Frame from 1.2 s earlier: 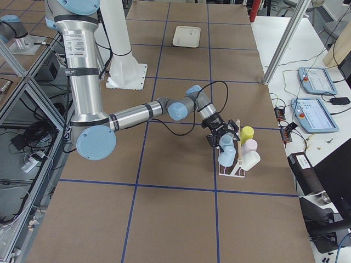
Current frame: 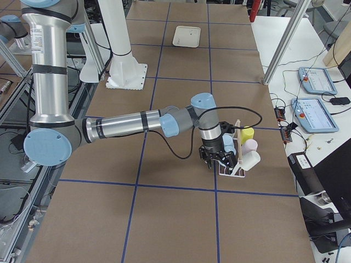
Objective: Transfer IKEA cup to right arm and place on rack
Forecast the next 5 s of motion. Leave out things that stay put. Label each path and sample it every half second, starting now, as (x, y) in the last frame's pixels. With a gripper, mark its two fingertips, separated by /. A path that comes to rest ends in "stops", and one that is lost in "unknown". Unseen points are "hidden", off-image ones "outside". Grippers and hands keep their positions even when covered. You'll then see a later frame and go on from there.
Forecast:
robot's left gripper: outside/(196, 2) outside/(194, 3) outside/(193, 0) outside outside stops
robot's right gripper: (212, 167)/(230, 172) (192, 169)/(196, 187) (183, 170)/(180, 189) stops

